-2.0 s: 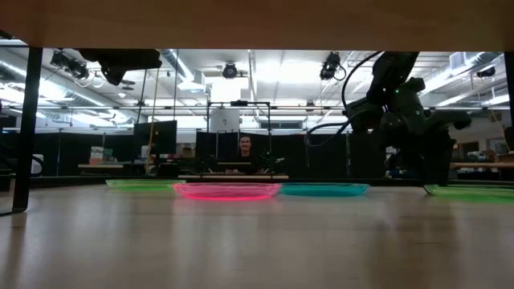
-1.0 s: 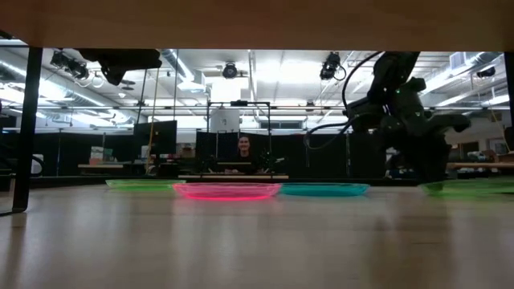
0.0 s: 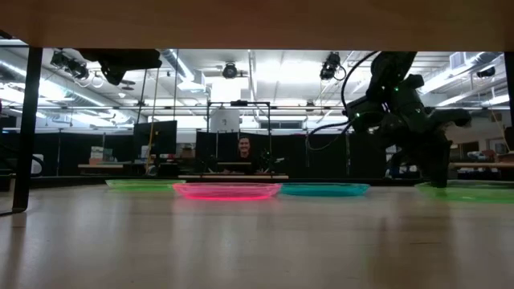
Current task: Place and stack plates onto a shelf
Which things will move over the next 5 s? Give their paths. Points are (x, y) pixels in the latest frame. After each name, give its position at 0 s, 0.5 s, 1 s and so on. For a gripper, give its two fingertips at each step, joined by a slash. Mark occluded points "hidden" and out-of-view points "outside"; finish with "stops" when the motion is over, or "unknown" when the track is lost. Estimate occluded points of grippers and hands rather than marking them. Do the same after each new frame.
translucent green plate: (475, 191) (451, 174) (419, 136) (387, 97) (376, 61) hidden hidden hidden hidden hidden hidden
right gripper: (436, 189)/(442, 187) (408, 174)/(414, 166) (388, 137)/(393, 129) (369, 99)/(373, 93) (357, 70)/(361, 64) outside outside outside outside outside outside

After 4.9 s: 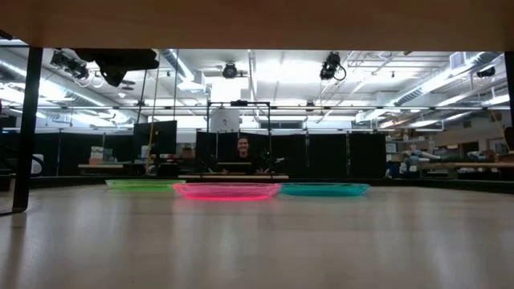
left gripper: (157, 65)/(156, 54) (157, 65)/(156, 54) (150, 63)/(146, 51) (127, 58)/(127, 48) (106, 51)/(106, 41) (86, 55)/(90, 47) outside outside outside outside outside

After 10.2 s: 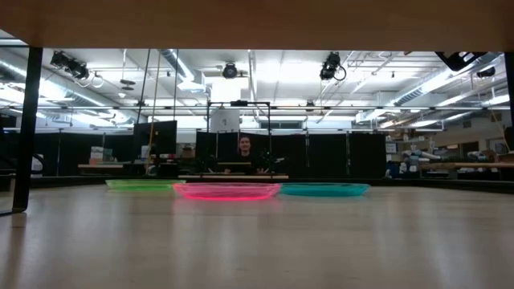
right gripper: outside outside outside outside outside outside outside (493, 158)/(507, 153) (490, 165)/(506, 177) stops

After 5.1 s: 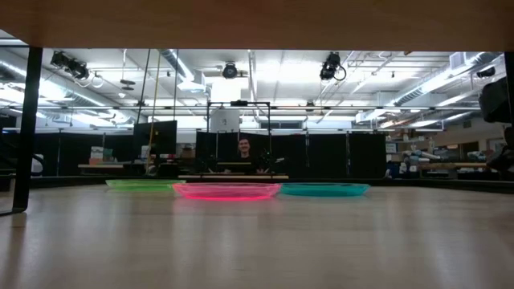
translucent teal plate: hidden hidden hidden hidden hidden (501, 142) (447, 79) hidden hidden hidden hidden
right gripper: (487, 165)/(504, 177) (491, 165)/(506, 177) (491, 165)/(506, 177) (492, 165)/(506, 177) (492, 141)/(506, 146) (493, 126)/(497, 119) (426, 67)/(430, 62) outside outside outside outside

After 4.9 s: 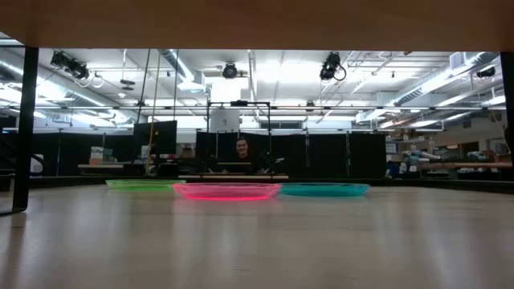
left gripper: outside outside outside outside outside outside (159, 51)/(164, 42) (163, 94)/(170, 86) (139, 125)/(148, 121) (122, 162)/(134, 159) (123, 164)/(135, 161)

